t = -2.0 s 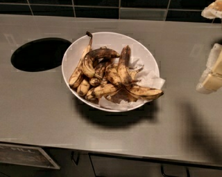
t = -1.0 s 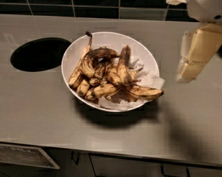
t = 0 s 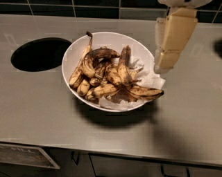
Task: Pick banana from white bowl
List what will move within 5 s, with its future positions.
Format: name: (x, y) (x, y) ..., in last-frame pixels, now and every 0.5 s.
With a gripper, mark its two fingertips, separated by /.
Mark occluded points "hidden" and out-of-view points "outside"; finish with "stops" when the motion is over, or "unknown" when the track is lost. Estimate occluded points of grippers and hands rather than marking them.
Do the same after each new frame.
robot gripper: (160, 72)/(139, 0) (144, 67)/(122, 2) (129, 62)/(105, 5) (117, 59)/(93, 6) (113, 57)/(90, 4) (111, 60)/(88, 12) (108, 62)/(85, 18) (106, 64)/(85, 26) (104, 66)/(85, 32) (104, 67)/(84, 36) (104, 67)/(83, 38)

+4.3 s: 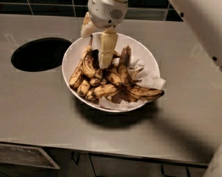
robot gripper: (104, 67)/(85, 36) (104, 67)/(83, 37) (103, 67)/(82, 38) (103, 67)/(81, 40) (104, 66)/(82, 42) (104, 66)/(83, 44) (100, 64)/(86, 49) (99, 63)/(86, 51) (99, 63)/(86, 52) (98, 62)/(87, 52) (97, 60)/(88, 52)

